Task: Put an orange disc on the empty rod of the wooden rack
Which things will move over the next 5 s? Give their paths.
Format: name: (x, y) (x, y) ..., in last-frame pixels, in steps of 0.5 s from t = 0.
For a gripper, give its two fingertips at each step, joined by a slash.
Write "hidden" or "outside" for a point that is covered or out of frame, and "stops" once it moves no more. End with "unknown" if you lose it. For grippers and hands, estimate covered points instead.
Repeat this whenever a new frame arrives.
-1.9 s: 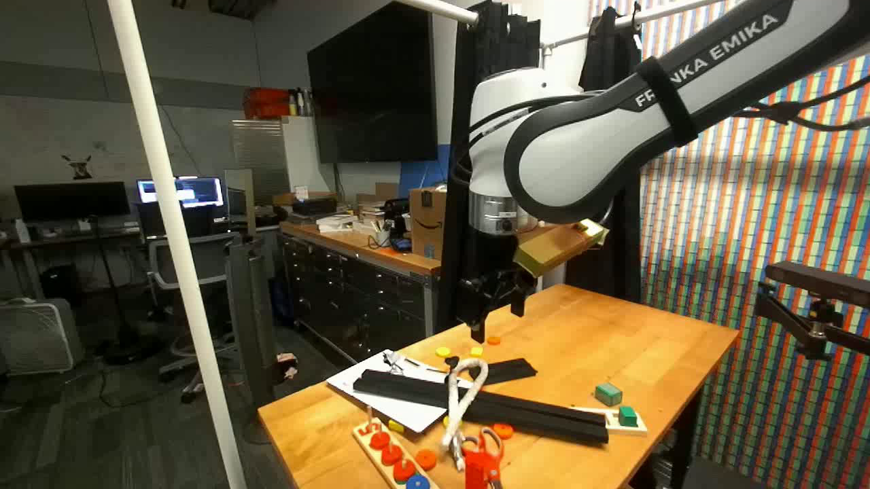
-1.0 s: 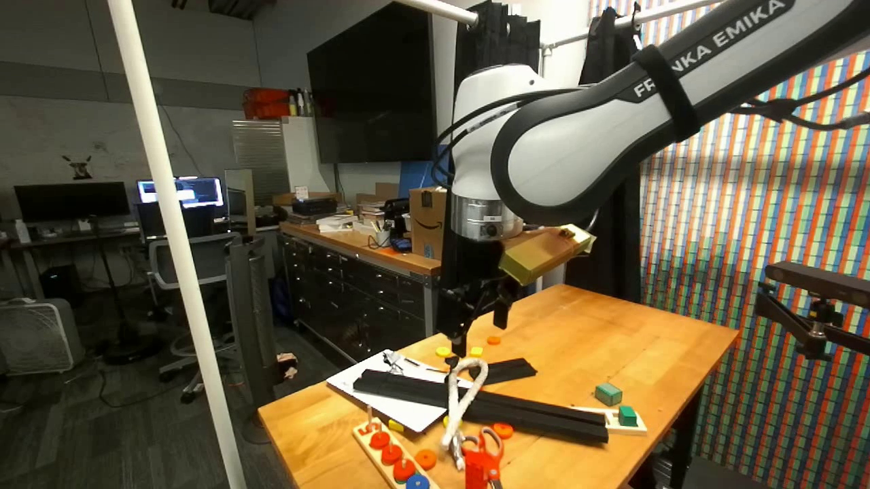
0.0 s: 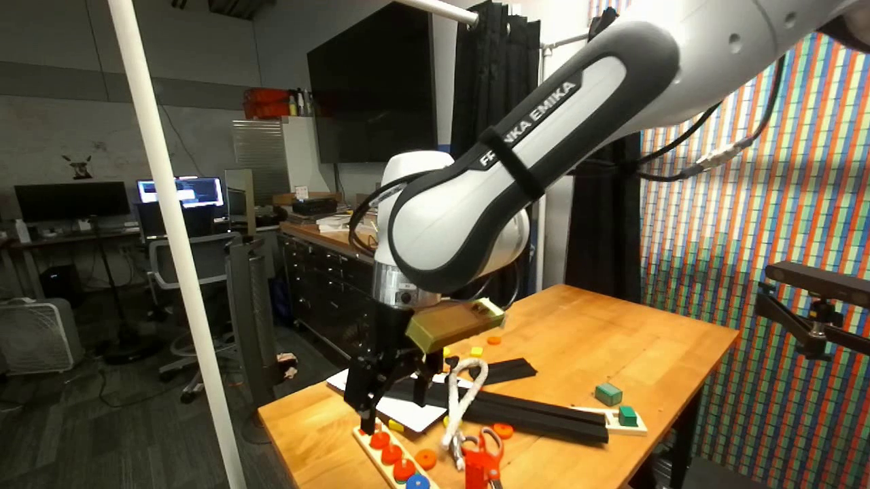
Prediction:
gripper: (418, 403)/(371, 428) (382, 430)/(333, 455) (359, 457)/(308, 486) (347, 481)/outside (347, 475)/outside (346, 486)/outside (347, 487)/outside (349, 487)/outside outside outside (336, 488)/outside

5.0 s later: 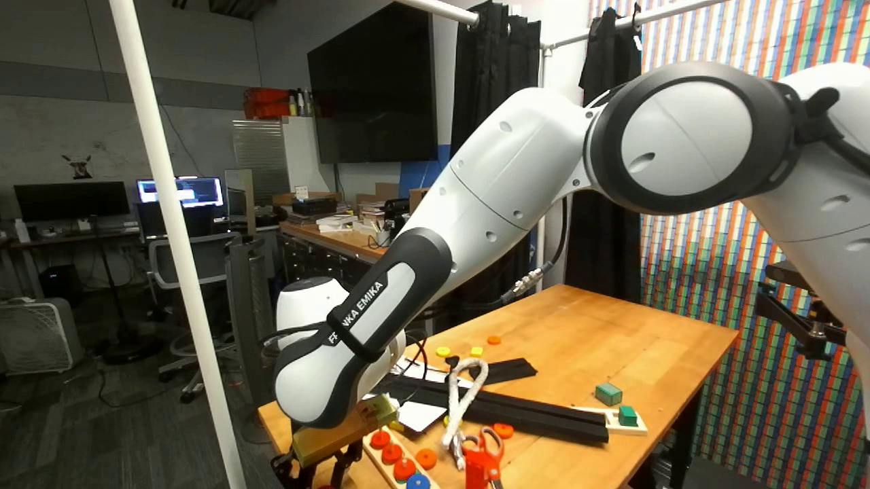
orange disc: hidden (321, 432) (335, 417) (350, 403) (364, 397) (368, 399) stops
gripper: (336, 488)/outside (333, 430)/(309, 440) (346, 407)/(324, 414) (361, 400)/(339, 406) (374, 391)/(353, 396) (379, 394)/(359, 399) stops

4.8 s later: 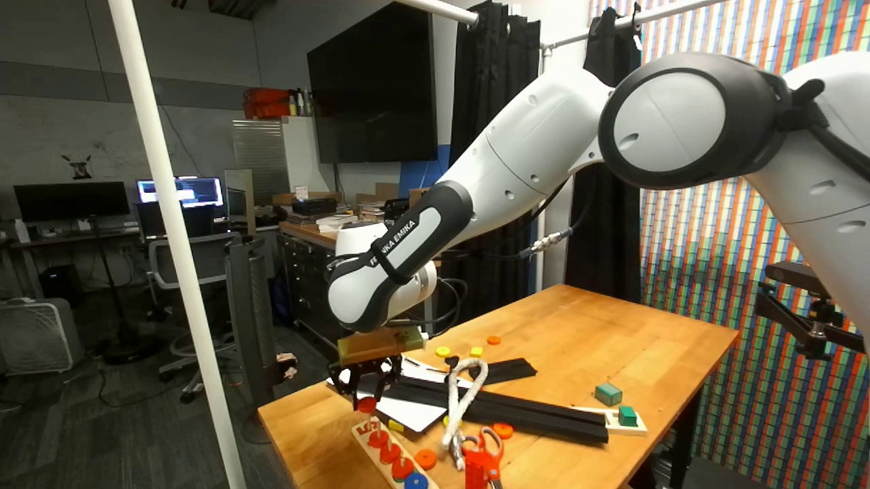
orange disc: (366, 405) (367, 407) (368, 409) (370, 422) stops
gripper: (378, 401)/(357, 407) (378, 400)/(357, 405) (380, 406)/(360, 411) (381, 415)/(360, 420) (392, 409)/(350, 420) (392, 375)/(349, 383) (426, 322)/(381, 325) (496, 309)/(447, 304) (585, 332)/(532, 324) (618, 338)/(566, 346) (646, 331)/(603, 353)

